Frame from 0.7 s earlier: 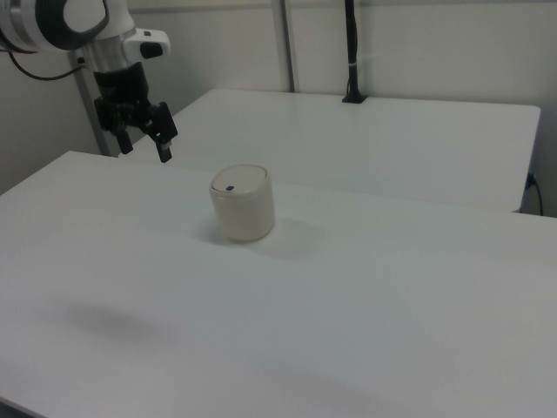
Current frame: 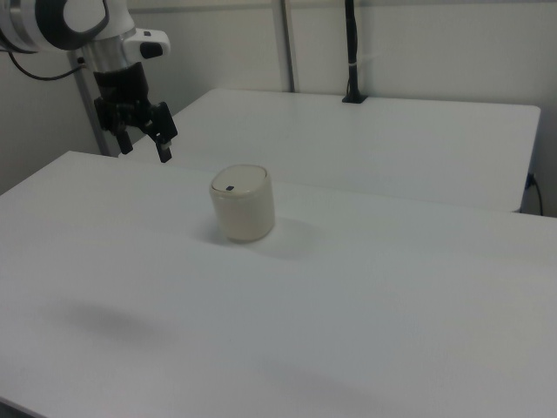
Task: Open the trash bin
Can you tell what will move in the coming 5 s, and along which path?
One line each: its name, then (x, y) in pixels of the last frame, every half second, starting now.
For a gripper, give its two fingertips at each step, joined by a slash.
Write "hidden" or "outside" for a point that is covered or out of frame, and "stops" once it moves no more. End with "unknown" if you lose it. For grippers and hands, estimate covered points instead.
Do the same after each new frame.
gripper: (167, 160)/(131, 152) (167, 160)/(131, 152) (167, 160)/(131, 152) (167, 160)/(131, 152) (167, 160)/(131, 152) (167, 160)/(131, 152) (168, 160)/(131, 153) (168, 165)/(139, 160) (176, 155)/(174, 154) (196, 144)/(196, 144) (227, 160)/(226, 160)

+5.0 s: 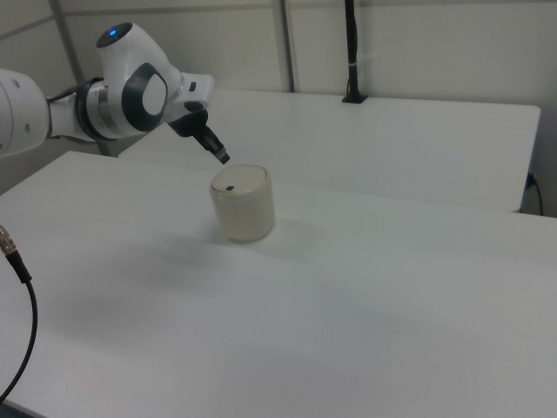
cream trash bin lid: (239, 179) (239, 179) (239, 179) (241, 170) (242, 158) (244, 150) stops
gripper: (228, 161)/(227, 160) (235, 176)/(234, 176) (237, 187)/(237, 187) (238, 187)/(237, 187) (238, 163)/(238, 163) (229, 137)/(229, 137) (188, 134)/(188, 134) (163, 148)/(162, 148) (175, 156)/(167, 154) (187, 159)/(154, 152) (189, 158)/(151, 150)

